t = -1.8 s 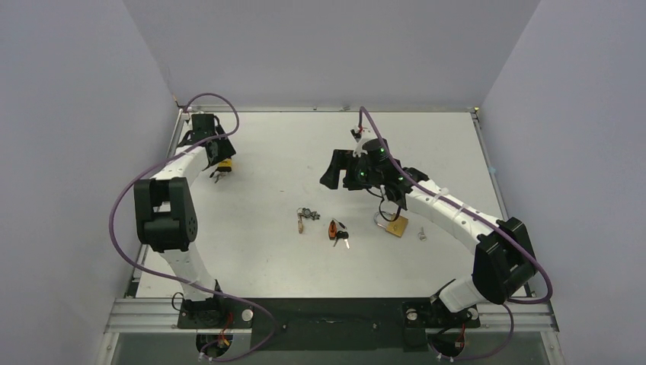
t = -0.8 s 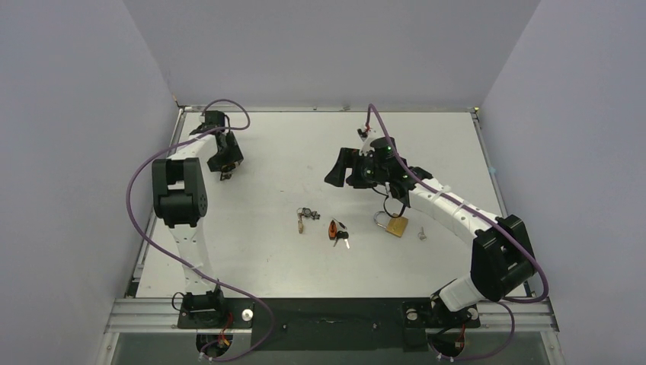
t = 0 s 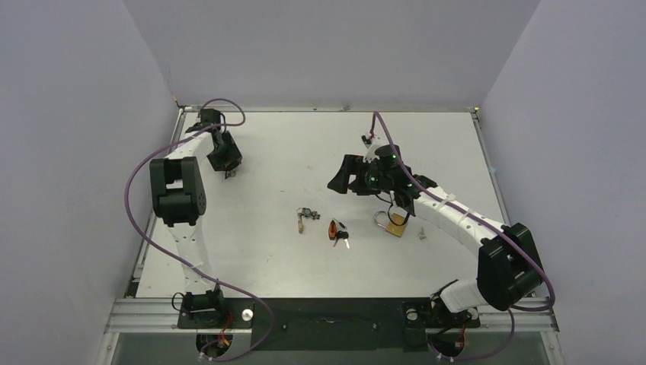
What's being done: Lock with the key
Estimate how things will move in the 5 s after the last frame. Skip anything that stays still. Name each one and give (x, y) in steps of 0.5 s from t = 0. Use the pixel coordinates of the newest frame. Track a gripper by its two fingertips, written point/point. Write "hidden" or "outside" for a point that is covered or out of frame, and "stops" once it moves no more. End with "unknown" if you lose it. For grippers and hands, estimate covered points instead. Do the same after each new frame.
yellow padlock: (229, 161) (241, 160) (254, 155) (274, 145) (298, 141) (305, 139) (312, 140) (318, 140) (320, 138) (321, 136) (335, 130)
silver keys on a ring: (231, 173) (246, 173) (262, 169) (282, 163) (306, 164) (312, 162) hidden hidden hidden hidden hidden
robot's left gripper: (227, 170)/(239, 164) (244, 184)/(254, 174) (251, 162)/(260, 152) (276, 155)/(284, 145) (302, 153)/(308, 142) (307, 151)/(313, 139) (315, 156)/(321, 144) (322, 154)/(327, 142) (325, 153)/(329, 140) (325, 150)/(328, 137) (323, 148)/(330, 132)
robot's right gripper: (329, 185)/(349, 186) (332, 180)/(352, 181) (322, 172)/(344, 171) (318, 154)/(340, 153) (315, 151)/(339, 150) (320, 155)/(343, 152) (312, 156)/(336, 151) (311, 154)/(331, 150) (315, 150)/(328, 148) (317, 147)/(328, 145) (329, 138)/(339, 138)

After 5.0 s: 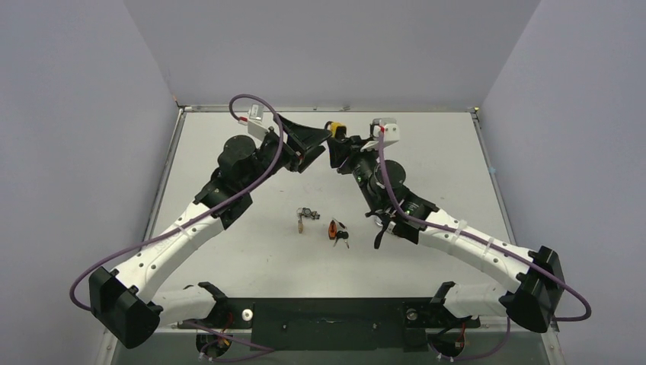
yellow padlock: (336, 129) (335, 131) (333, 134) (329, 136) (323, 138) (322, 142) (327, 149) stops
robot's left gripper: (323, 147)/(330, 132) (294, 125)/(302, 119) (300, 131)/(303, 133) (305, 132)/(304, 135) (308, 135)/(308, 136) (310, 136)/(310, 136) (315, 142)/(316, 144) stops
robot's right gripper: (330, 138)/(340, 137) (337, 133)/(344, 131) (338, 143)/(340, 139) (335, 144)/(334, 140) (329, 145)/(330, 140) (325, 150)/(326, 146) (328, 153)/(333, 142) (332, 151)/(336, 140) (332, 154)/(335, 143) (332, 155)/(335, 146) (330, 157)/(332, 151)

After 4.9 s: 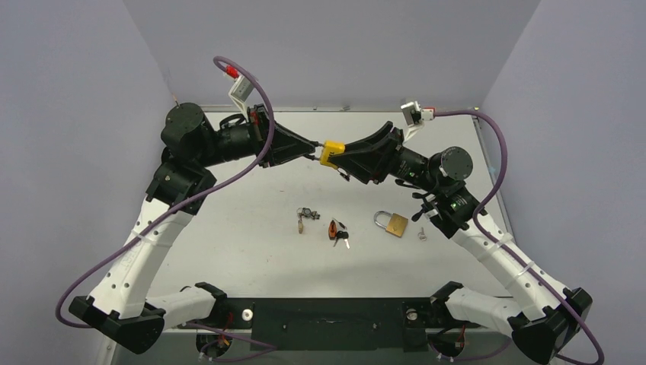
yellow padlock: (325, 152) (322, 149) (320, 146) (319, 140) (318, 134) (323, 141) (327, 153) (326, 163) (326, 168) (325, 170) (321, 168)
silver keys on a ring: hidden hidden (341, 165) (339, 160) (337, 155) (342, 164) (346, 176) (347, 183) stops
robot's left gripper: (314, 144)/(315, 146) (312, 145)/(313, 147) (313, 136)/(315, 138) (315, 129)/(317, 131) (316, 123)/(318, 125) (317, 125)/(320, 129) (315, 141)/(321, 149) (302, 145)/(307, 153) (306, 154)/(309, 160) (308, 161)/(309, 163) (304, 164)/(305, 166)
robot's right gripper: (331, 157)/(333, 150) (328, 157)/(328, 152) (324, 150)/(325, 144) (323, 143)/(324, 137) (321, 139)/(320, 134) (324, 143)/(322, 137) (331, 160)/(332, 153) (333, 168)/(334, 161) (332, 173)/(333, 165) (332, 176)/(333, 168) (326, 175)/(324, 168)

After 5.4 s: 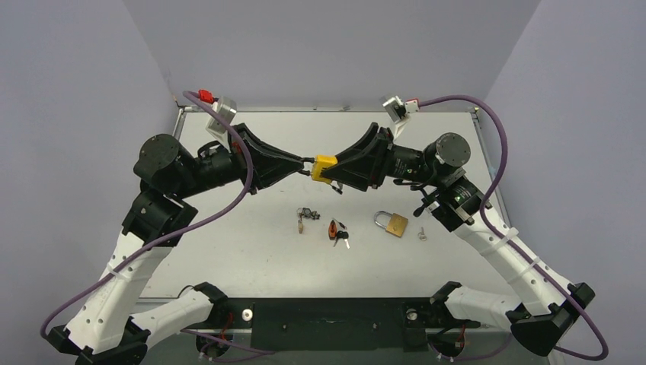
yellow padlock: (318, 167) (319, 161) (320, 156) (321, 152) (321, 151) (320, 150) (324, 151) (323, 150) (322, 149) stops
silver keys on a ring: (340, 184) (341, 178) (342, 174) (343, 170) (343, 169) (342, 169) (345, 168) (343, 168) (341, 166) stops
robot's left gripper: (307, 161)/(308, 163) (308, 155)/(309, 157) (310, 151)/(312, 153) (314, 147)/(315, 149) (316, 142)/(318, 144) (307, 143)/(309, 144) (312, 144)/(314, 145) (311, 143)/(313, 143) (308, 136)/(309, 137) stops
robot's right gripper: (322, 171)/(322, 164) (323, 164)/(324, 157) (320, 159)/(323, 153) (320, 155)/(324, 149) (322, 151)/(325, 144) (322, 152)/(325, 149) (325, 156)/(328, 150) (334, 157)/(335, 148) (339, 158)/(338, 149) (337, 160)/(338, 156) (337, 160)/(338, 159)

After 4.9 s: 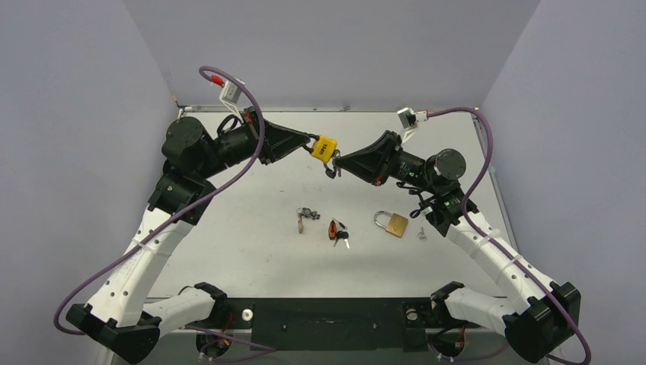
yellow padlock: (320, 147) (313, 140) (304, 134) (285, 138) (251, 177) (240, 212) (240, 224) (242, 222) (235, 226) stops
silver keys on a ring: (337, 164) (336, 166) (335, 168) (330, 167) (302, 167) (271, 202) (261, 212) (262, 220) (258, 221) stops
robot's left gripper: (307, 135)/(308, 135) (302, 132)/(303, 132) (292, 120)/(293, 121) (271, 123)/(273, 122) (238, 173)/(241, 171) (228, 206)/(230, 204) (226, 216)/(228, 214) (229, 217)/(235, 211) (221, 220)/(230, 210) (220, 220)/(233, 207) (220, 196)/(234, 184)
robot's right gripper: (337, 160)/(338, 159) (338, 161)/(339, 160) (338, 165)/(338, 164) (337, 164)/(338, 163) (301, 159)/(303, 158) (266, 197)/(268, 196) (260, 208)/(262, 208) (261, 218)/(263, 217) (255, 214)/(257, 214) (253, 218)/(255, 217) (249, 220)/(260, 217)

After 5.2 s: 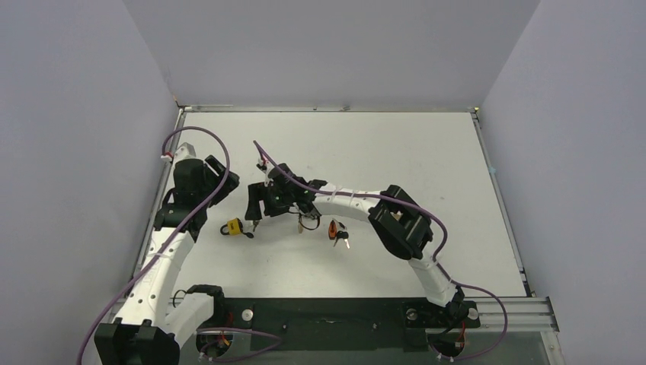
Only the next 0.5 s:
robot's left gripper: (221, 188)/(236, 176) (235, 169)/(251, 161)
robot's right gripper: (247, 218)/(264, 213) (260, 185)/(281, 180)

